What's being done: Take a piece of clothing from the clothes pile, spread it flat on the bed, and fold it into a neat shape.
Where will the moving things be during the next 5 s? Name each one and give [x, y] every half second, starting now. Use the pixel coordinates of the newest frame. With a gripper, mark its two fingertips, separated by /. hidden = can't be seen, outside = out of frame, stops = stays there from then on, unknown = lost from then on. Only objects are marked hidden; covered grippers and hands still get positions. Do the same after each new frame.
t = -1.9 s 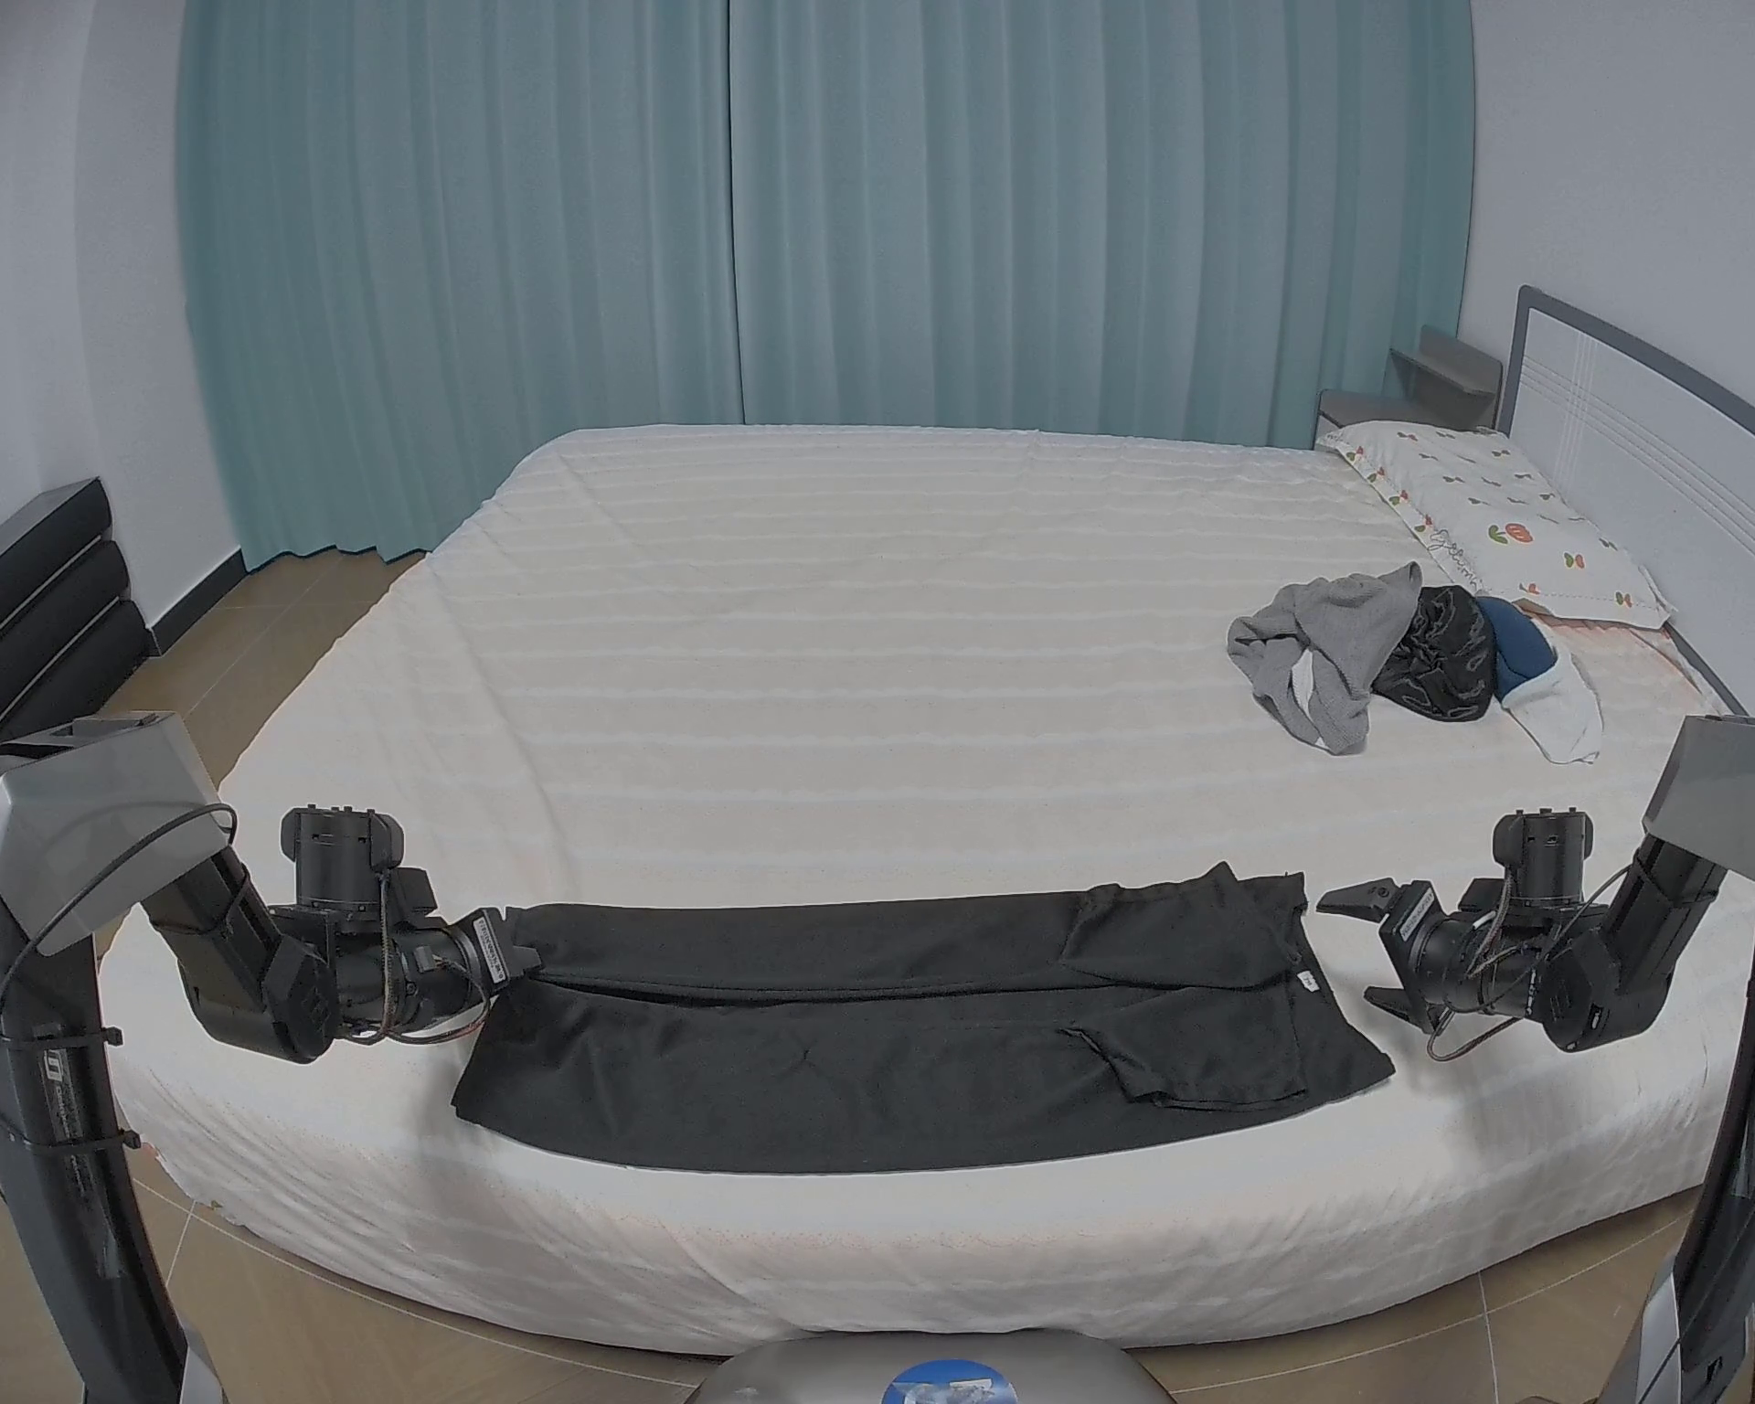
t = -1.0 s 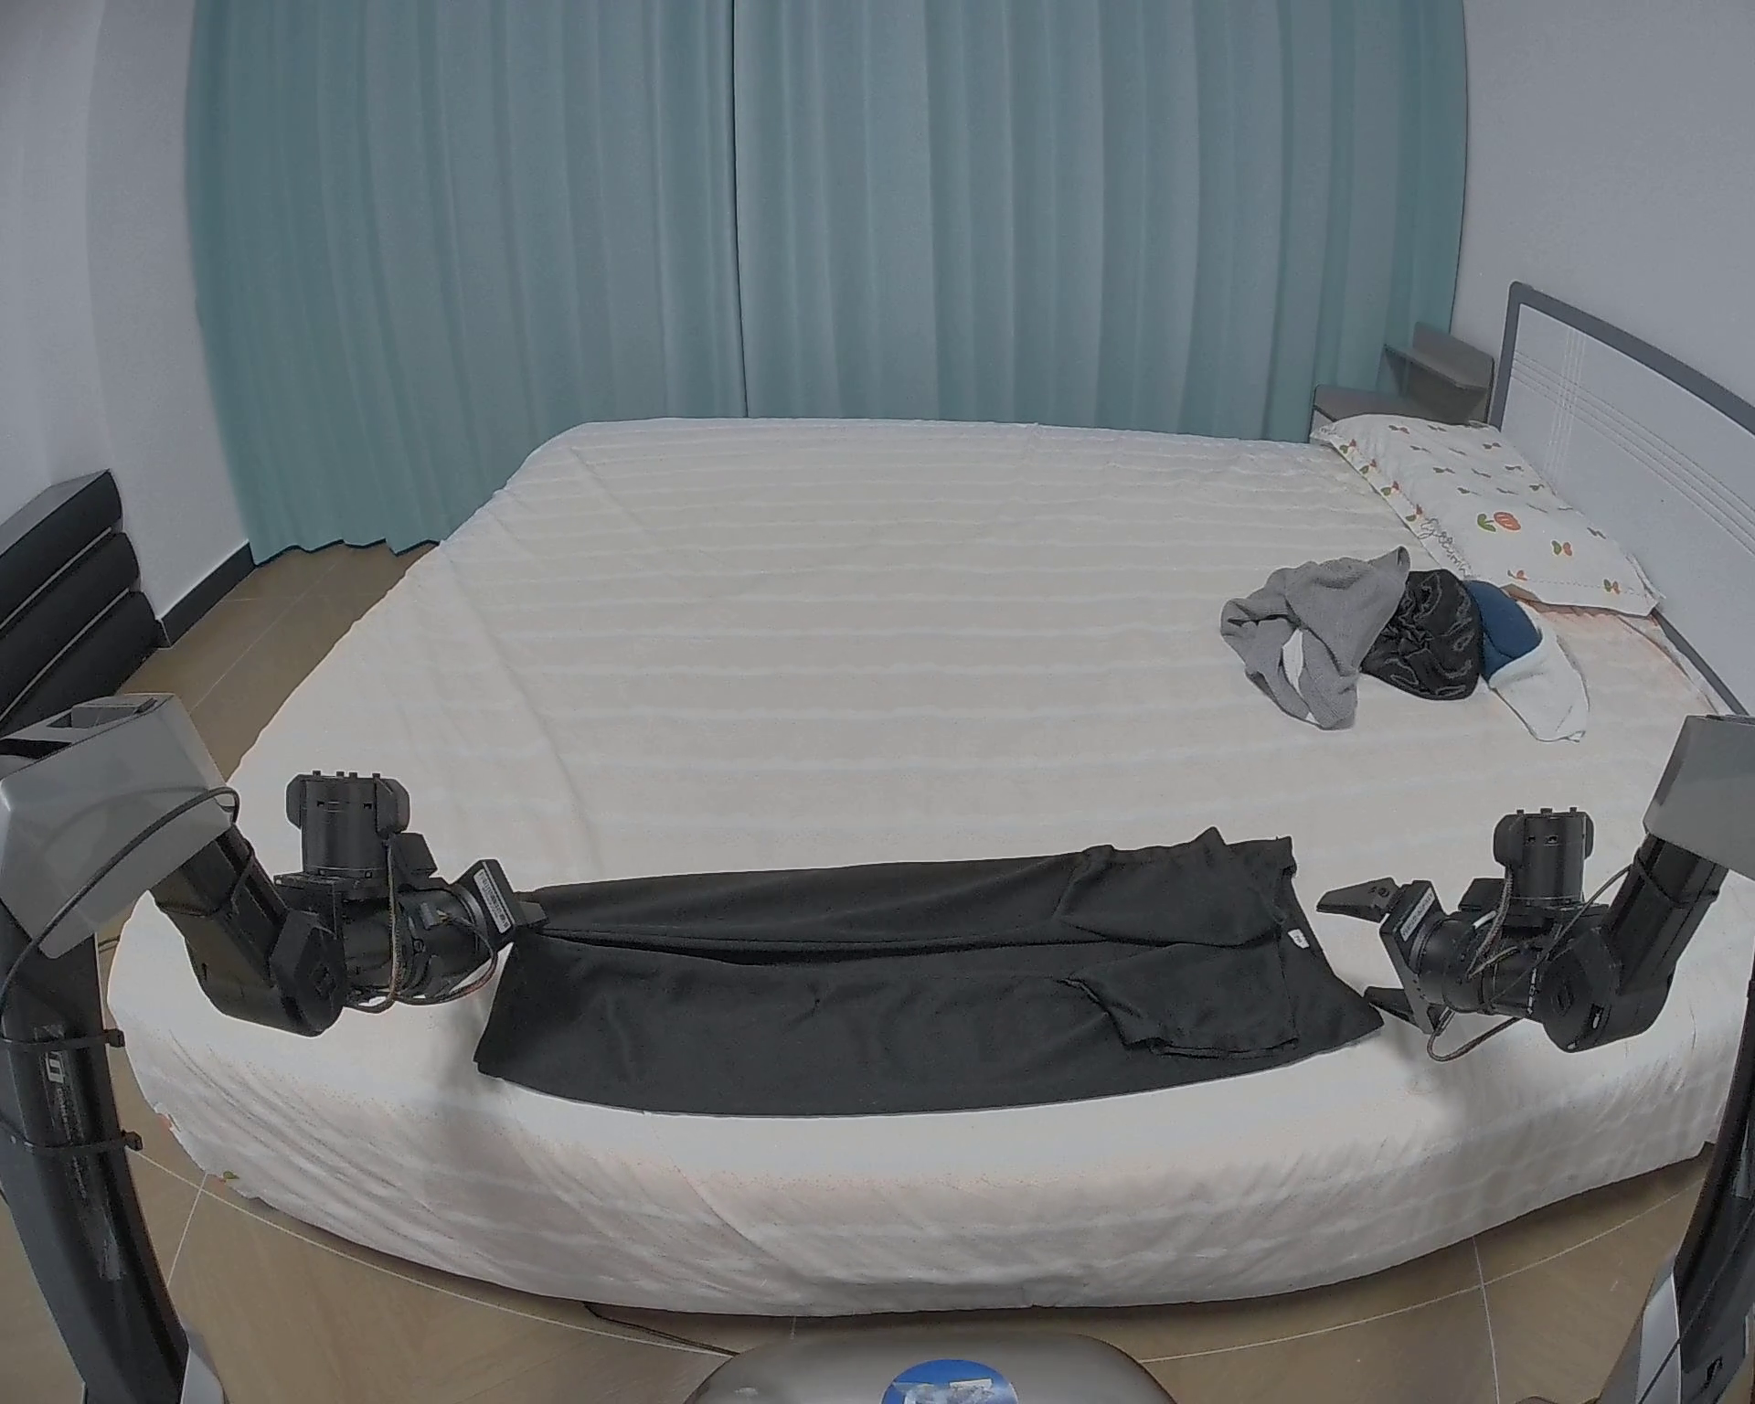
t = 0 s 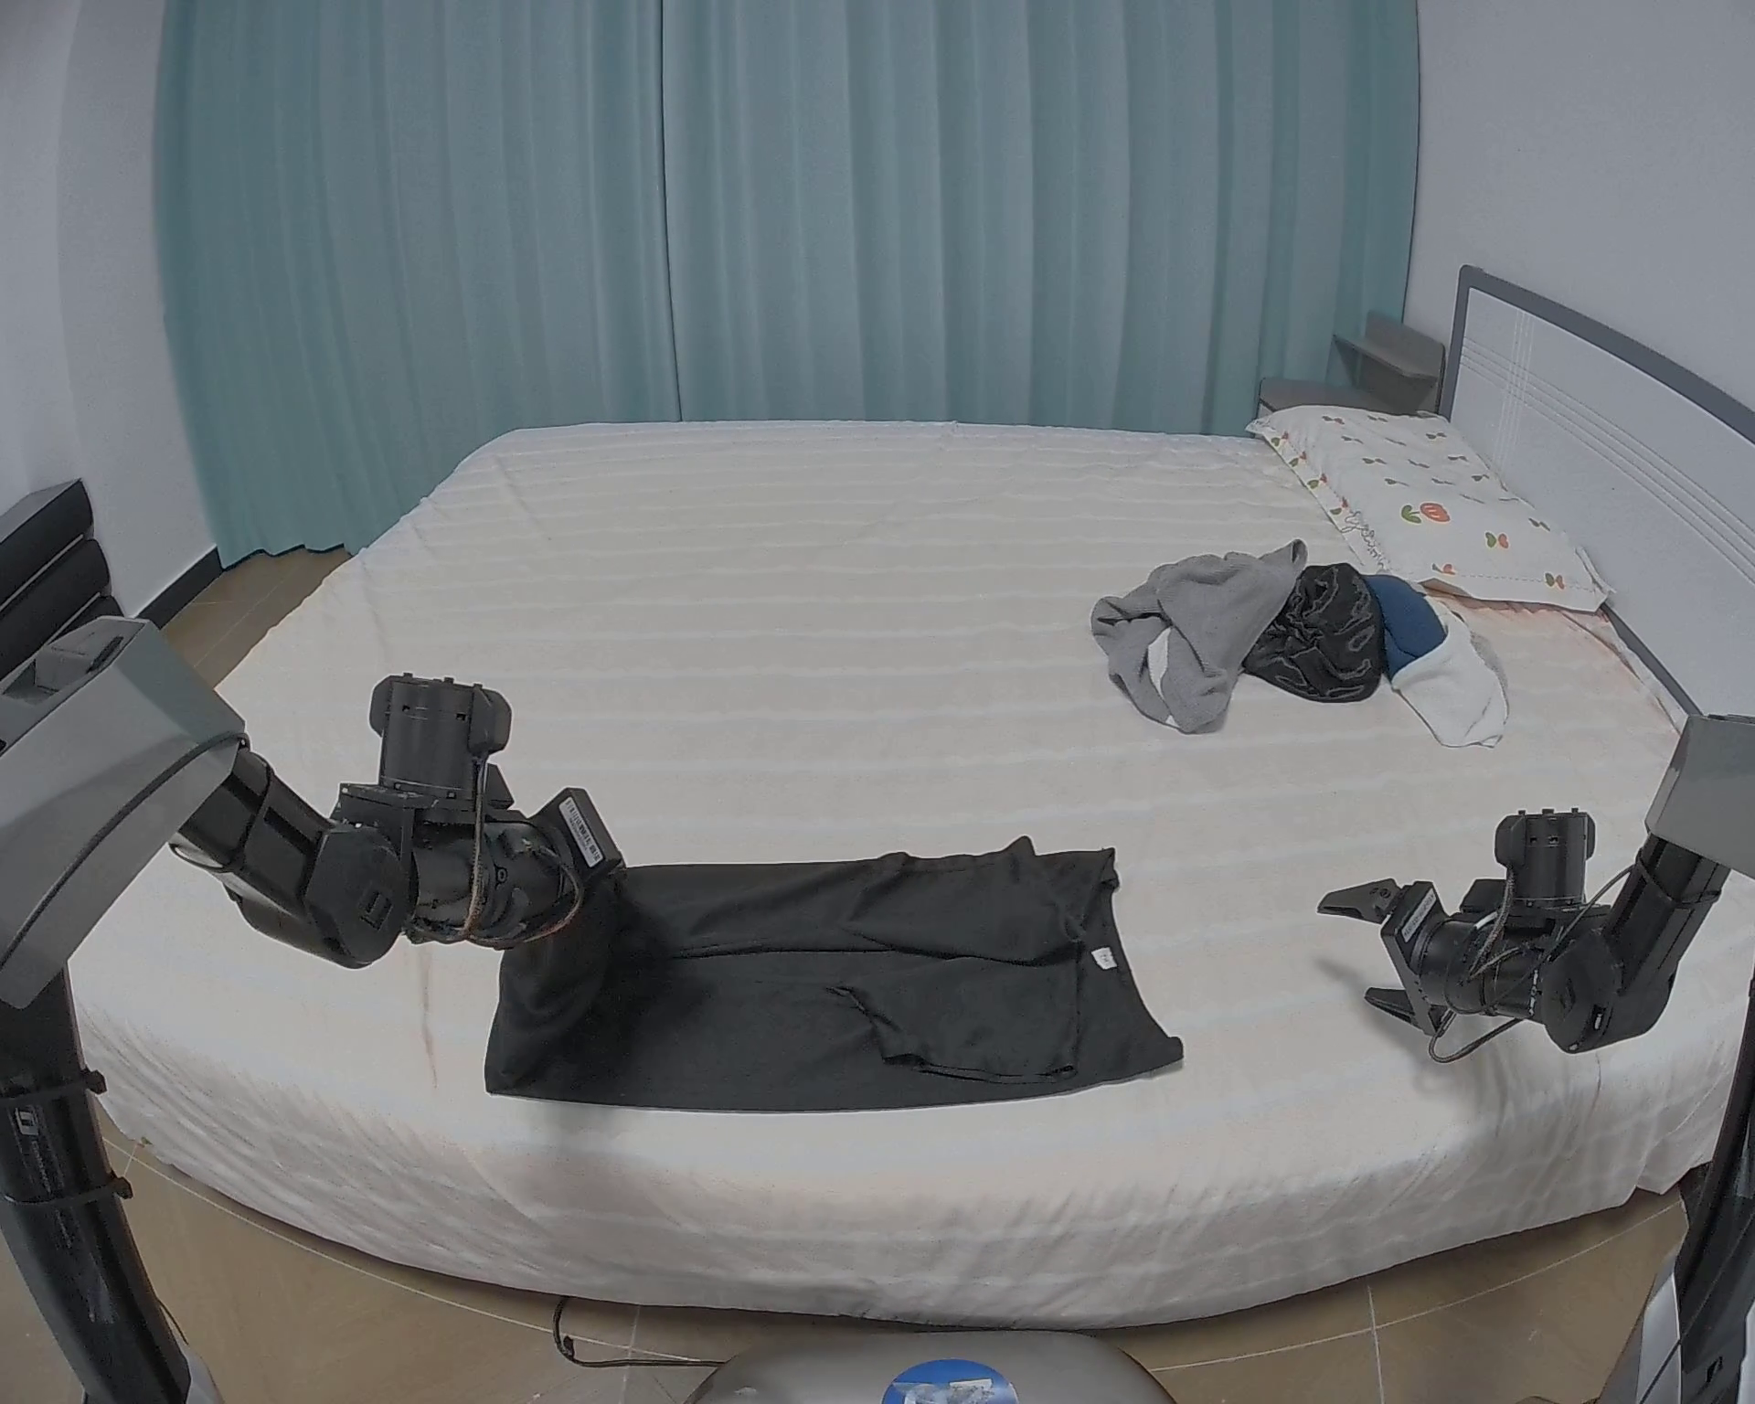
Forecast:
black shirt: [820, 982] [757, 984] [694, 986] [669, 989] [669, 991] [669, 993] [718, 995] [847, 1001] [971, 1001] [982, 1015] [982, 1015]
robot's left gripper: [611, 872]/[618, 867] [705, 856]/[713, 851] [775, 853]/[783, 848] [747, 895]/[853, 831] [701, 860]/[808, 777] [635, 881]/[727, 783] [573, 928]/[640, 817] [553, 974]/[606, 861] [556, 994]/[610, 884] stops
robot's right gripper: [1327, 902]/[1371, 990] [1323, 904]/[1368, 991] [1318, 906]/[1364, 993] [1318, 907]/[1364, 993] [1318, 908]/[1364, 995] [1317, 910]/[1363, 996] [1309, 913]/[1356, 998] [1256, 913]/[1319, 991] [1108, 975]/[1217, 1021] [1018, 953]/[1140, 994] [972, 898]/[1093, 952]

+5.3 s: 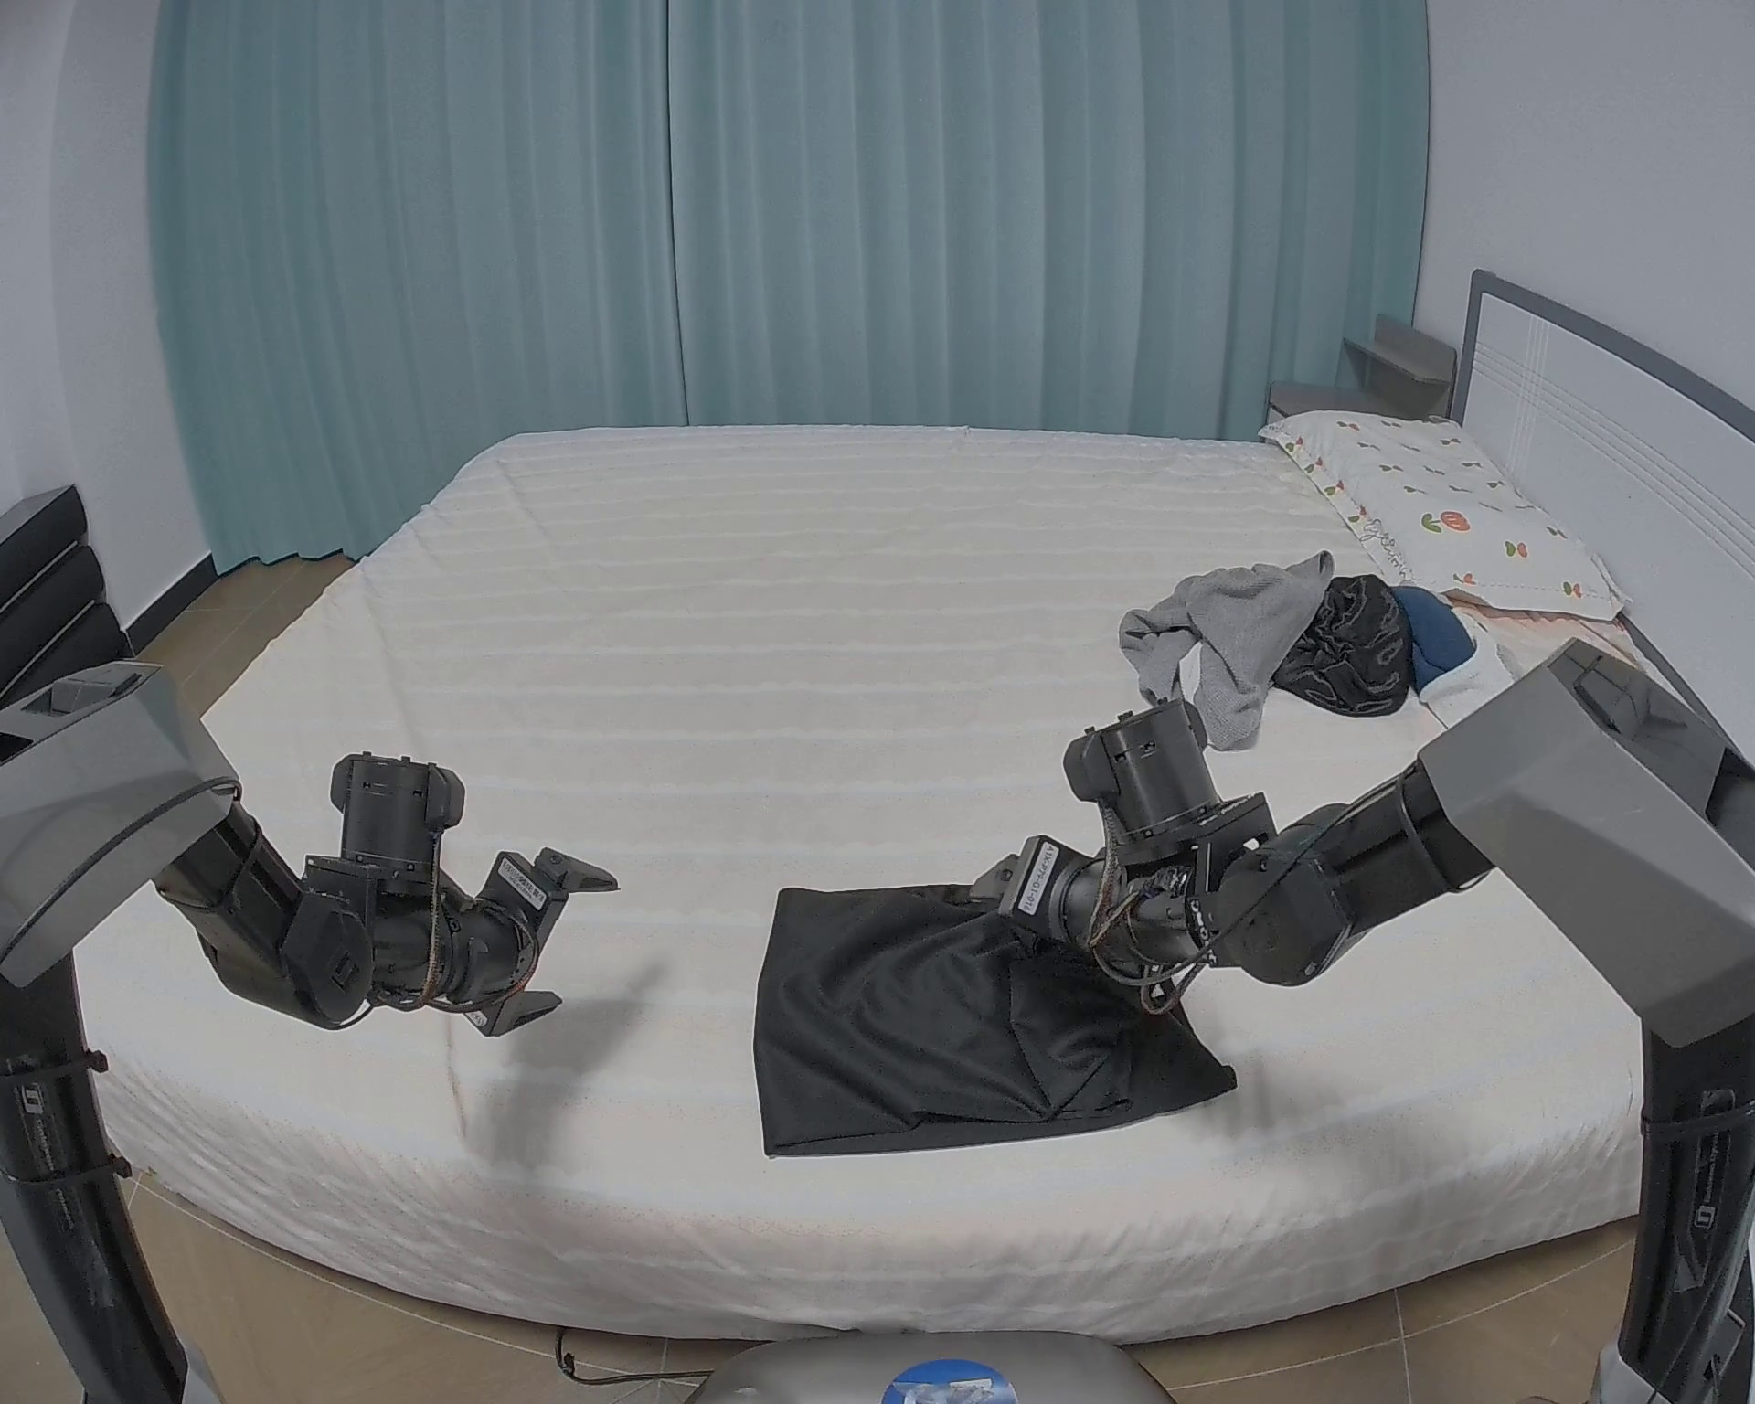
robot's right gripper: [985, 884]/[1079, 930] [1103, 859]/[1108, 863] [1130, 862]/[1152, 877] [1089, 819]/[1186, 889] [1001, 939]/[1129, 972] [1029, 976]/[1157, 998] [1108, 1012]/[1234, 1028] [1070, 936]/[1199, 962] [1020, 971]/[1148, 984] [1103, 994]/[1230, 1004] [1187, 1040]/[1311, 1051]

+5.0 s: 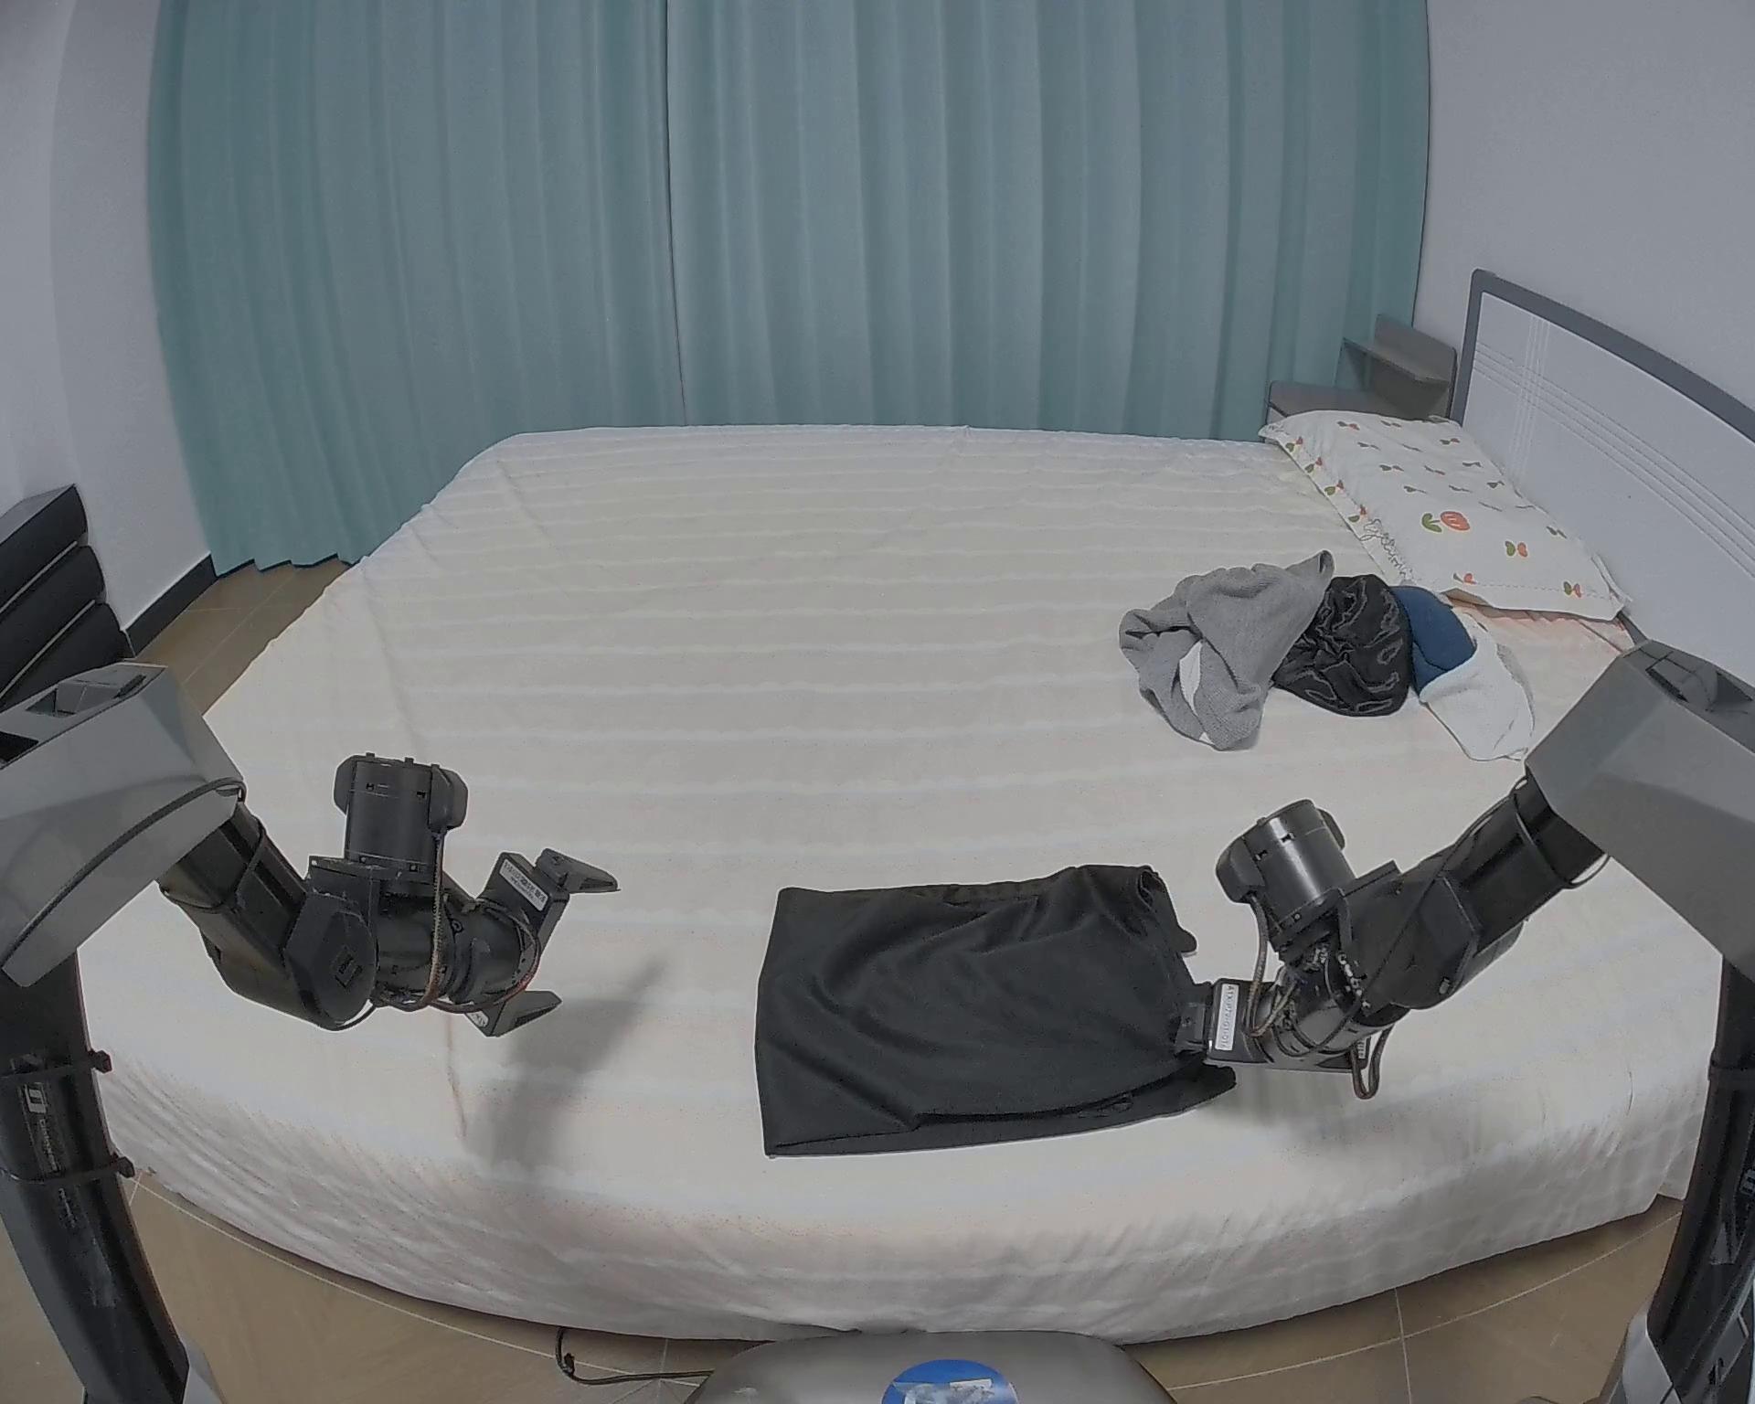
black shirt: [984, 1012] [990, 1012] [990, 1012] [1001, 1009] [1001, 1009] [968, 1021] [955, 1044] [956, 1075] [958, 1099] stops
robot's left gripper: [557, 999]/[612, 890] [557, 999]/[612, 890] [557, 998]/[612, 888] [558, 997]/[612, 888] [559, 996]/[612, 884] [577, 997]/[630, 884] [585, 1000]/[642, 888] [597, 1013]/[657, 902] [600, 1007]/[659, 896] [637, 990]/[711, 891] [704, 997]/[797, 918]
robot's right gripper: [1187, 1040]/[1311, 1051] [1195, 1012]/[1309, 1040] [1184, 999]/[1249, 1027] [1247, 1047]/[1253, 1049] [1203, 1028]/[1288, 1066] [1204, 948]/[1279, 1006] [1153, 948]/[1232, 1000] [1068, 902]/[1150, 950] [1119, 935]/[1124, 938] [1149, 923]/[1154, 926] [1146, 923]/[1151, 927]

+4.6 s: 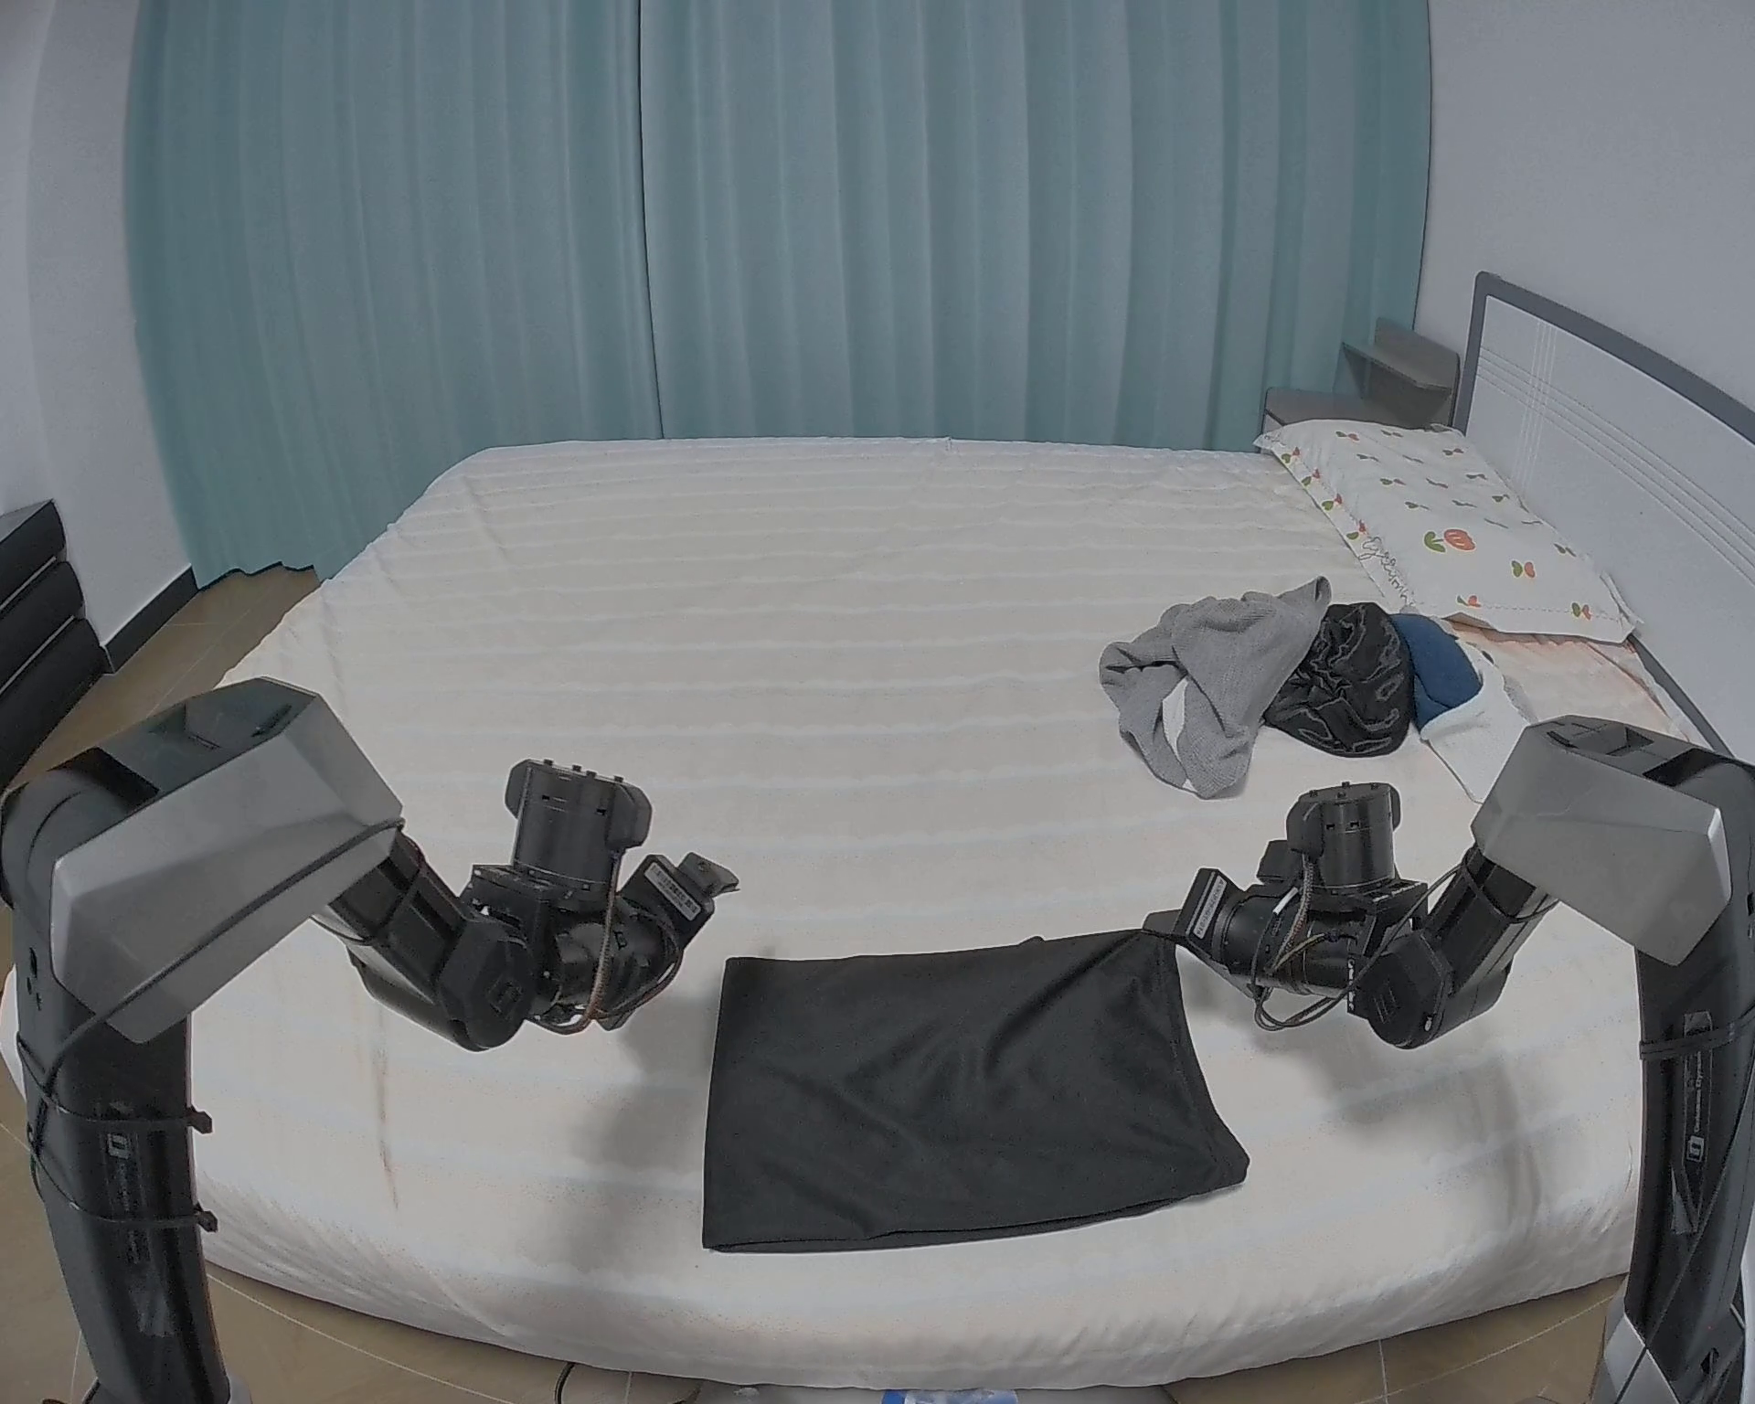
robot's left gripper: [649, 983]/[728, 888] [709, 993]/[797, 919] [720, 956]/[726, 951] [711, 950]/[716, 945] [700, 955]/[726, 931] [627, 977]/[698, 884] [596, 971]/[662, 871] [597, 974]/[664, 875] stops
robot's right gripper: [1150, 919]/[1154, 922] [1146, 923]/[1150, 927] [1145, 923]/[1150, 927] [1144, 921]/[1149, 925] [1133, 913]/[1154, 930] [1128, 913]/[1203, 972] [1149, 1076]/[1236, 1125] [1201, 1153]/[1206, 1155] [1212, 1156]/[1217, 1158] [1182, 1121]/[1266, 1157] [1237, 988]/[1304, 1059]

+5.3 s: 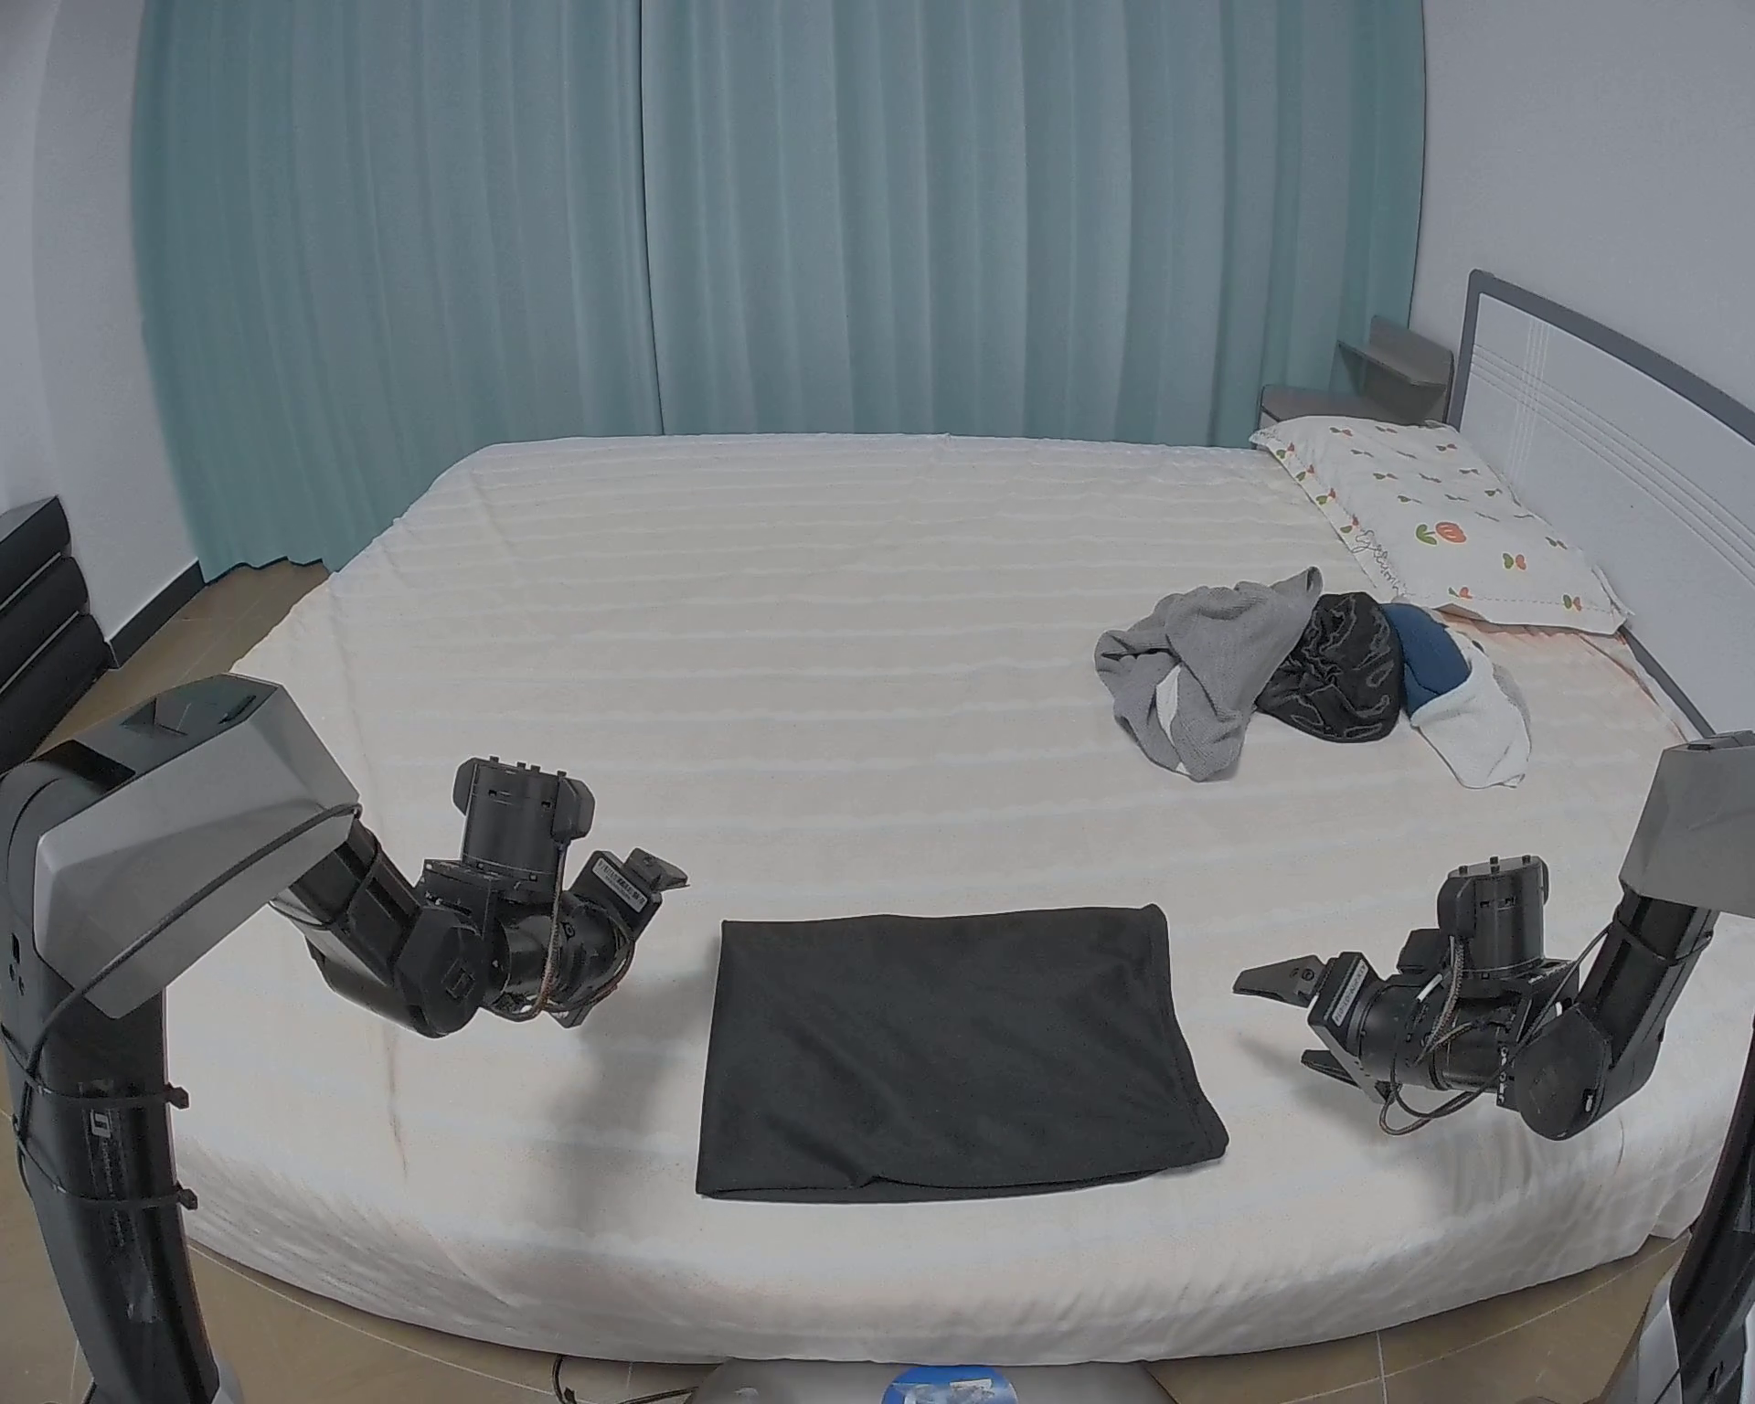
black shirt: [949, 1056] [939, 1042] [928, 1038] [917, 1041] stops
robot's left gripper: [610, 984]/[678, 885] [619, 990]/[689, 891] [627, 1021]/[704, 926] [652, 1016]/[739, 944] [662, 1033]/[755, 977] [679, 1038]/[765, 989] [714, 1024]/[721, 1020] [701, 1023]/[708, 1019] [694, 1017]/[701, 1013] stops

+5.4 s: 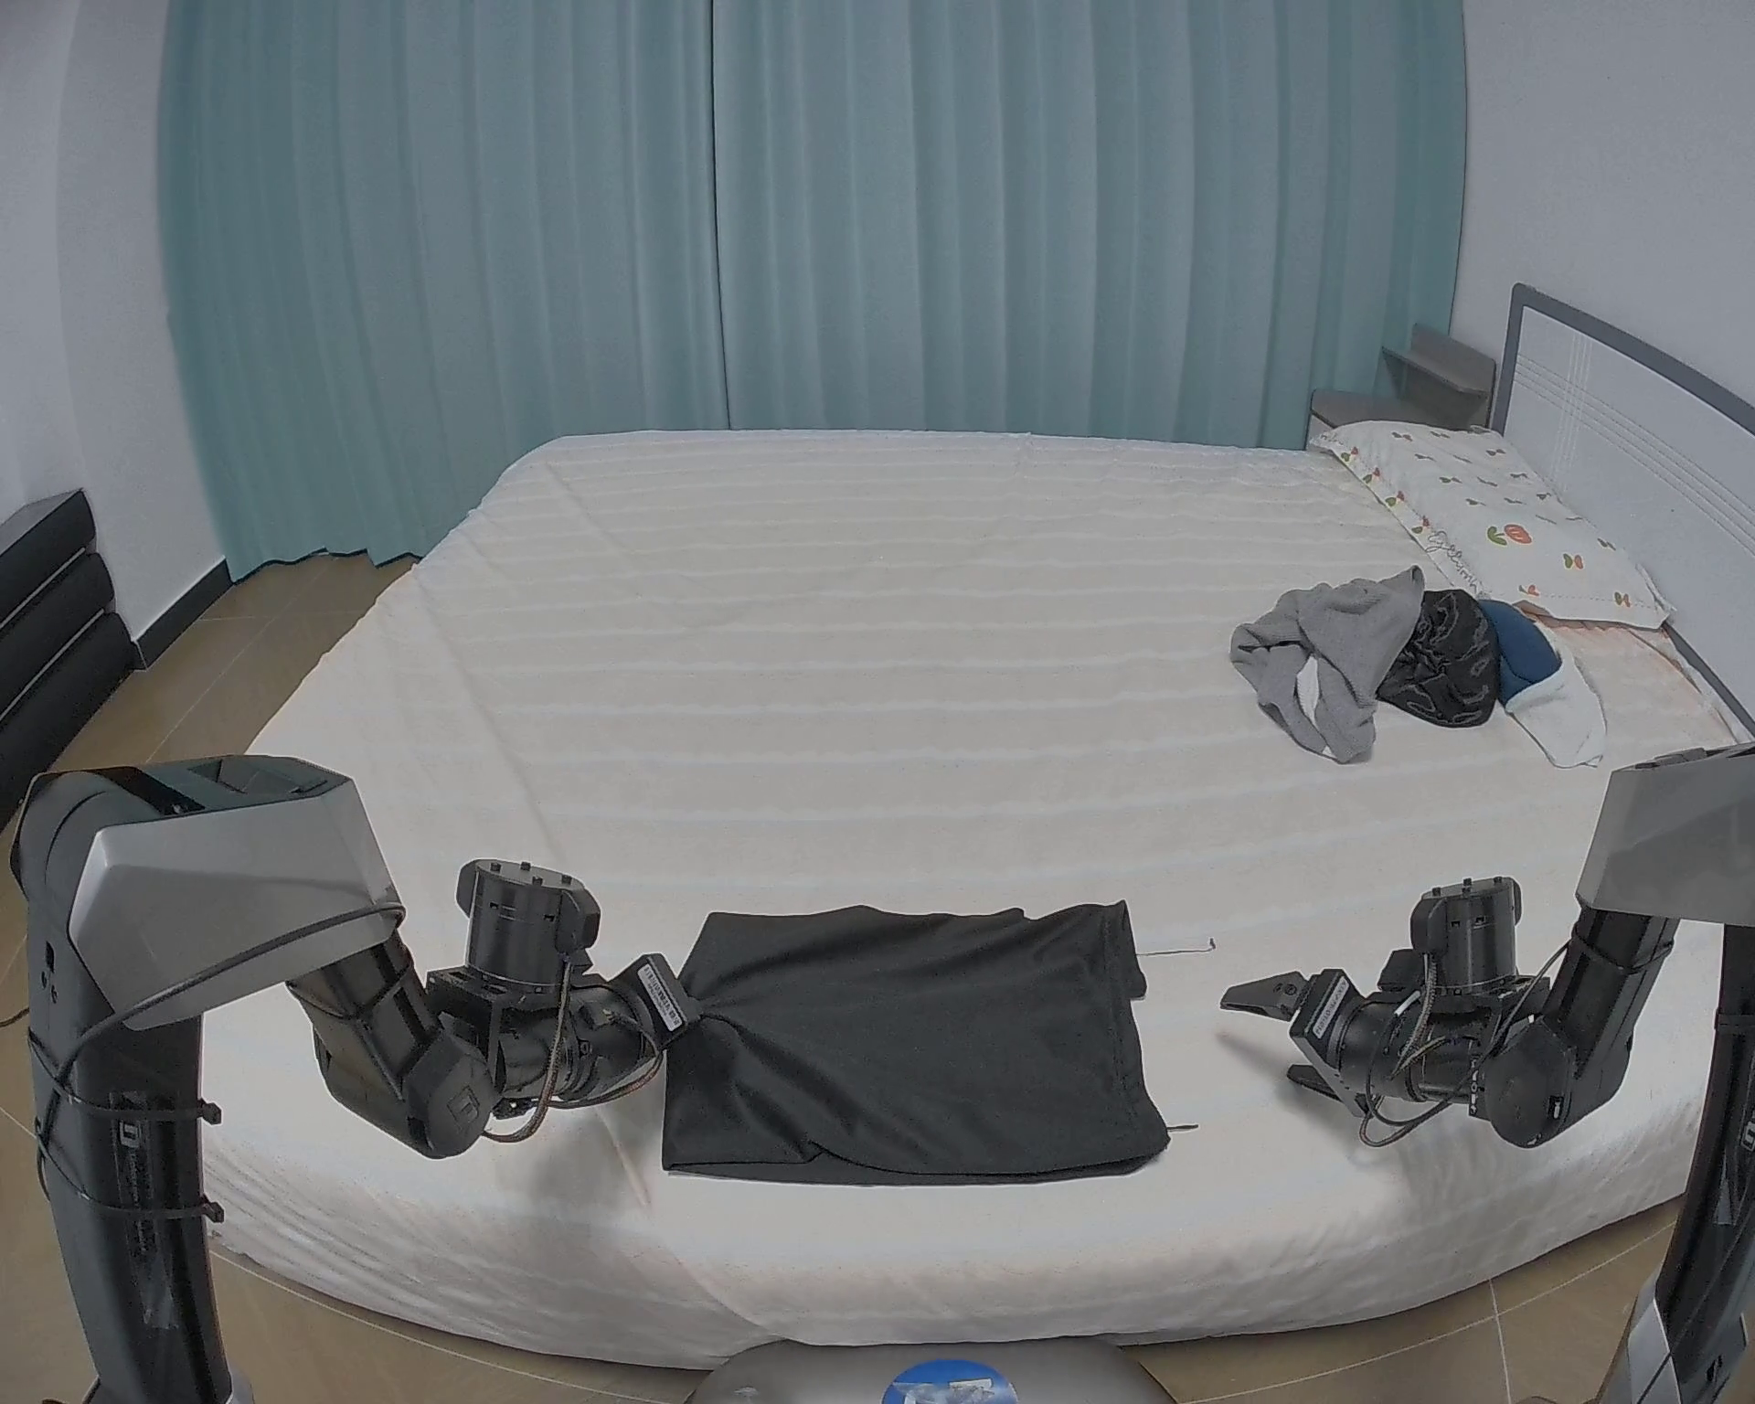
robot's left gripper: [684, 1015]/[691, 1011] [684, 1018]/[691, 1013] [697, 1040]/[704, 1035] [685, 1059]/[726, 1034] [648, 1058]/[739, 988] [595, 1012]/[675, 923] [505, 898]/[584, 789] [241, 797]/[325, 690] [54, 823]/[132, 744] outside/[60, 861] outside
robot's right gripper: [1227, 996]/[1290, 1068] [1227, 996]/[1290, 1069] [1227, 997]/[1290, 1070] [1226, 998]/[1289, 1071] [1217, 1005]/[1281, 1077] [1202, 978]/[1263, 1047] [1224, 939]/[1300, 998] [1406, 837]/[1473, 885] [1552, 953]/[1618, 962] [1657, 1005]/[1724, 992] [1702, 1059]/outside

